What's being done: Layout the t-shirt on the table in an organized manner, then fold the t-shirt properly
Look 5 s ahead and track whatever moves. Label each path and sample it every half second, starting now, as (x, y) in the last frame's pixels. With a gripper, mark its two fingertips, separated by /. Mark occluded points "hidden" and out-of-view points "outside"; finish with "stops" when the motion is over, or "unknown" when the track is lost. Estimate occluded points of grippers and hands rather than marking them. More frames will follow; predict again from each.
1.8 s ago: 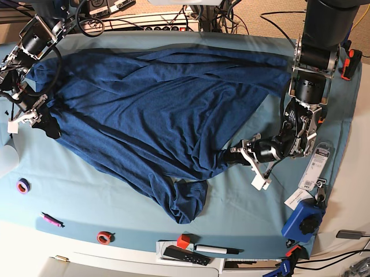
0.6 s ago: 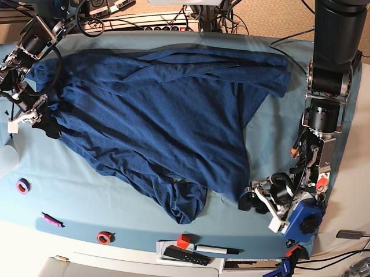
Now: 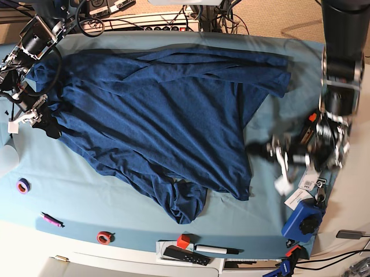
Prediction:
robot's left gripper: (256, 162)/(247, 159) (252, 136)/(244, 133) (254, 128)/(245, 122) (249, 123)/(241, 117) (244, 120)/(241, 118) (248, 120)/(246, 119) (259, 120)/(259, 120) (263, 121)/(262, 121) (280, 134)/(279, 134) (277, 126)/(272, 123) (279, 161)/(272, 158)

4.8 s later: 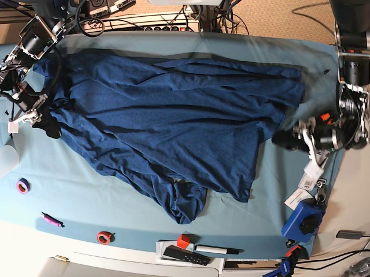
robot's left gripper: (281, 146)/(274, 143) (268, 173)/(261, 171) (272, 172)/(269, 171) (253, 165)/(250, 164) (242, 167)/(234, 165) (245, 168)/(232, 164) (235, 170)/(222, 163) (230, 172)/(218, 166) (230, 175)/(229, 174) (231, 172)/(221, 166) (232, 169)/(221, 163)
robot's right gripper: (62, 134)/(60, 130) (62, 134)/(60, 130) (62, 134)/(60, 130) (69, 134)/(67, 129) (79, 134)/(77, 130) stops

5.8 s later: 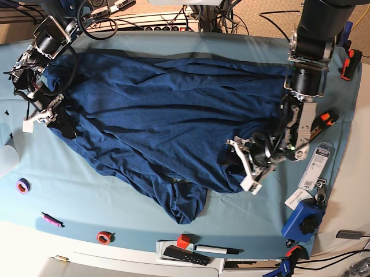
robot's left gripper: (235, 173)/(222, 166) (227, 171)/(221, 169) (237, 174)/(236, 174) (253, 181)/(252, 180) (263, 185)/(263, 184) (272, 186)/(269, 185) (272, 186)/(261, 183) (272, 186)/(261, 183) (271, 183)/(260, 179) (264, 211)/(247, 206) (256, 197)/(240, 196)
robot's right gripper: (78, 134)/(76, 130) (78, 134)/(76, 130) (78, 134)/(76, 130) (78, 134)/(76, 130) (78, 134)/(76, 130) (77, 135)/(76, 131) (95, 171)/(87, 167) (133, 160)/(121, 163) (111, 173)/(109, 173) stops

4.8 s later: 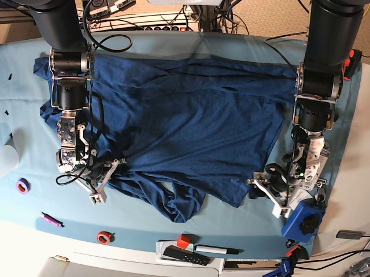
robot's left gripper: (271, 202)/(255, 201) (236, 196)/(220, 195) (234, 198)/(234, 198) stops
robot's right gripper: (111, 172)/(110, 172) (111, 171)/(110, 171) (111, 171)/(110, 171) (118, 191)/(102, 194) (125, 177)/(110, 180) (108, 196)/(107, 197) (94, 215)/(93, 215) (81, 208)/(66, 210) (76, 185)/(65, 181) (63, 153)/(53, 149) (80, 152)/(69, 149)

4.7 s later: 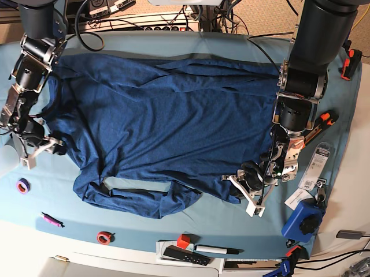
dark blue t-shirt: (166, 126) (166, 126) (166, 126) (166, 125) (166, 123) (166, 119) (164, 112) (164, 110) stops
robot's left gripper: (234, 197)/(234, 197) (234, 197)/(233, 197) (234, 197)/(233, 197) (240, 201)/(239, 201) (233, 190)/(233, 190) (248, 180)/(248, 180) (259, 165)/(258, 165) (255, 150)/(255, 150) (261, 153)/(261, 153) (268, 142)/(268, 141) (267, 140)/(267, 140)
robot's right gripper: (68, 149)/(57, 146) (87, 154)/(76, 152) (82, 153)/(81, 153) (77, 157)/(76, 157) (77, 149)/(76, 149) (58, 130)/(57, 130) (60, 114)/(59, 114) (65, 104)/(64, 104) (68, 96)/(67, 96) (71, 94)/(71, 94) (73, 93)/(72, 93)

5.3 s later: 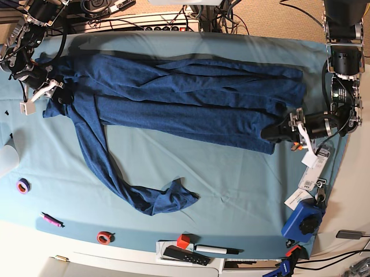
dark blue t-shirt: (165, 107) (165, 107) (165, 107) (166, 107) (166, 107) (166, 106) (168, 105) (171, 103) stops
robot's left gripper: (269, 142)/(265, 141) (292, 183)/(288, 182) (318, 191)/(314, 191) (319, 192)/(314, 191) (318, 192)/(314, 191) (318, 192)/(314, 191) (318, 191)/(314, 190) (319, 190)/(314, 190) (303, 187)/(299, 187) (271, 185)/(267, 185) (257, 178)/(252, 177)
robot's right gripper: (74, 97)/(67, 96) (63, 100)/(57, 99) (44, 153)/(36, 151) (87, 171)/(76, 166) (130, 175)/(118, 173) (110, 170)/(109, 170) (133, 135)/(132, 136) (155, 122)/(153, 123) (165, 104)/(150, 115) (108, 169)/(89, 170) (143, 174)/(131, 170)

